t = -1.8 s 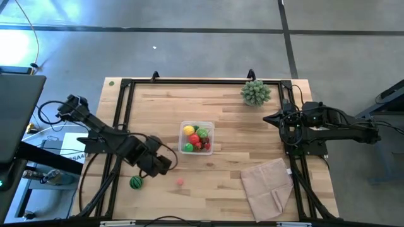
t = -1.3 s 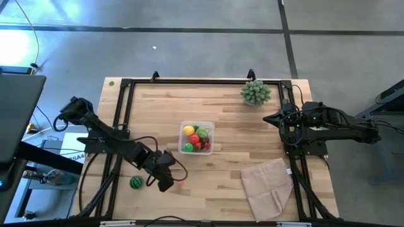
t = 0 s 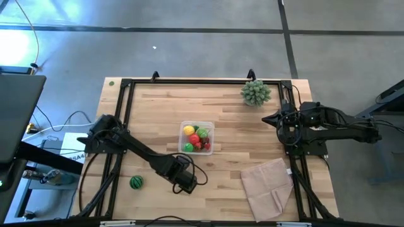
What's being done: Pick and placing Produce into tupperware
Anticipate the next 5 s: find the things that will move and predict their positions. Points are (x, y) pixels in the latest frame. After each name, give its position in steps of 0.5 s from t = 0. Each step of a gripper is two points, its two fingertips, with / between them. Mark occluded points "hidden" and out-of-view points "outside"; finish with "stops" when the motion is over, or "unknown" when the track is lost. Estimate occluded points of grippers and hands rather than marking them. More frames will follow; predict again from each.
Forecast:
robot's left gripper: (177, 177)/(184, 182) (176, 181)/(183, 186) (177, 181)/(184, 186) (178, 181)/(185, 186) (183, 180)/(189, 186) (186, 174)/(192, 180) (185, 174)/(191, 180) (184, 175)/(190, 180) (185, 175)/(188, 179) (185, 175)/(188, 179) (188, 158)/(192, 162)

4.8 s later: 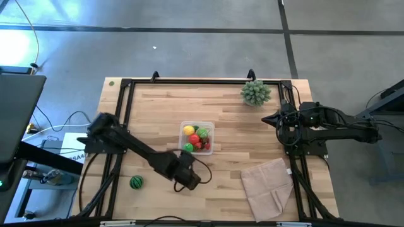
robot's left gripper: (187, 169)/(190, 173) (194, 139)/(197, 142) (198, 136)/(201, 140) (199, 139)/(201, 143) (199, 139)/(202, 143) (194, 137)/(199, 144) (159, 141)/(165, 145) (128, 160)/(137, 161) (129, 184)/(137, 180) (129, 184)/(138, 178) (126, 184)/(141, 175)

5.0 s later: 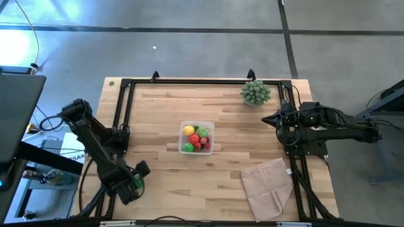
striped green toy watermelon: (136, 182) (136, 182) (136, 182) hidden hidden hidden hidden hidden hidden (189, 120) (202, 142)
robot's left gripper: (126, 184)/(141, 175) (129, 185)/(143, 177) (129, 185)/(143, 177) (130, 185)/(143, 177) (132, 184)/(142, 178) (132, 184)/(142, 178) (133, 184)/(143, 178) (139, 173)/(149, 169) (157, 141)/(168, 141) (186, 117)/(196, 124) (196, 127)/(205, 135)

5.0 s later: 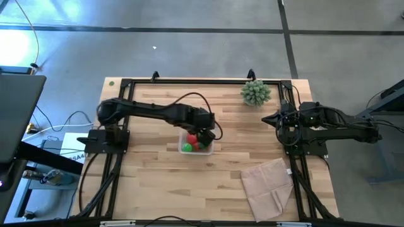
robot's left gripper: (196, 127)/(205, 135) (198, 130)/(205, 136) (199, 131)/(201, 137) (197, 124)/(197, 125) (180, 111)/(180, 111) (146, 105)/(146, 105) (125, 105)/(125, 105) (114, 104)/(114, 104) (142, 117)/(142, 117) (152, 124)/(152, 124) (157, 128)/(157, 128)

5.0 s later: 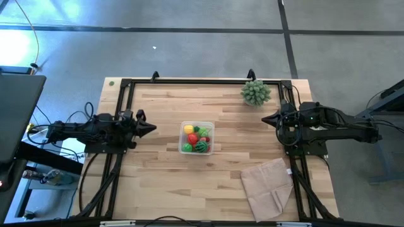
robot's right gripper: (261, 120)/(261, 120) (261, 120)/(261, 120) (260, 118)/(260, 118) (288, 88)/(288, 88) (300, 92)/(300, 92) (268, 109)/(268, 109) (254, 121)/(254, 121) stops

